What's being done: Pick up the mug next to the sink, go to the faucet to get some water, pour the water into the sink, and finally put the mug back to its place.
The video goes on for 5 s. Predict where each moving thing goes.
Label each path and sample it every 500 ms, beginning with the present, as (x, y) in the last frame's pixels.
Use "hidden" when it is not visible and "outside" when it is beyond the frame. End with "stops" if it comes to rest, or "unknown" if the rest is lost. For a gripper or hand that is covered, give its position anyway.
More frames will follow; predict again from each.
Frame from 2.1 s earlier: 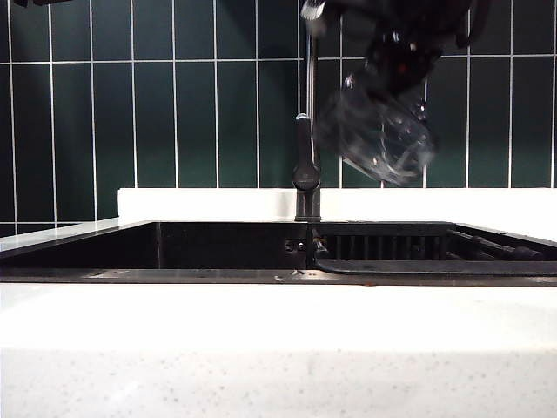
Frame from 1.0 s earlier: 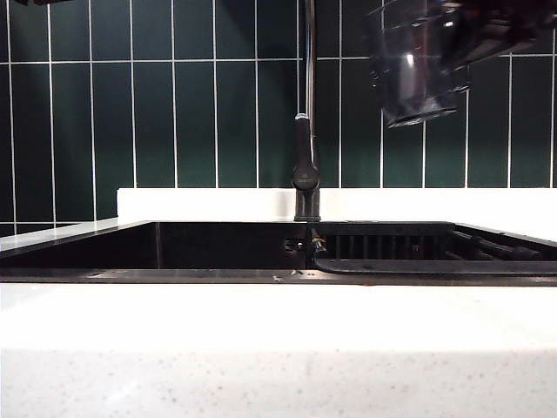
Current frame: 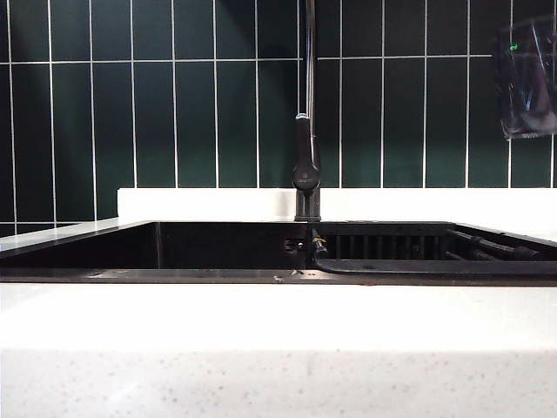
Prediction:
clear glass mug: (535, 77) (542, 122) (540, 150) (537, 164) (537, 176) (554, 175) (547, 170) (548, 178) (549, 181) (551, 183) (552, 187)

